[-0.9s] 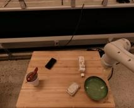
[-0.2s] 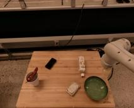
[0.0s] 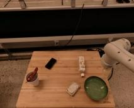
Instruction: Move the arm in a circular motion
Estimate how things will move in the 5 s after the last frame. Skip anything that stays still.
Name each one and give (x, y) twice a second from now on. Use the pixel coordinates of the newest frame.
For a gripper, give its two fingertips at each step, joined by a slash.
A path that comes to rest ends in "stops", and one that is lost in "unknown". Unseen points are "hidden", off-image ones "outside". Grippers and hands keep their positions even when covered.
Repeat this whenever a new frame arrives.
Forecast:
robot's right gripper: (103, 78)/(100, 63) (103, 78)/(100, 63) (102, 74)/(98, 60) (99, 71)/(95, 57) (93, 69)/(88, 56) (91, 66)/(86, 53) (84, 65)/(79, 52) (79, 65)/(73, 53) (74, 67)/(68, 55) (72, 67)/(65, 56) (69, 68)/(61, 57)

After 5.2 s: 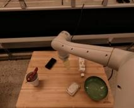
robot's right gripper: (68, 69)/(60, 58) (65, 71)/(57, 60) (65, 73)/(57, 62) (67, 75)/(58, 63) (68, 77)/(60, 65) (69, 79)/(60, 67) (70, 80)/(62, 67) (71, 82)/(63, 69) (76, 84)/(68, 70) (80, 84)/(72, 70) (84, 84)/(76, 70)

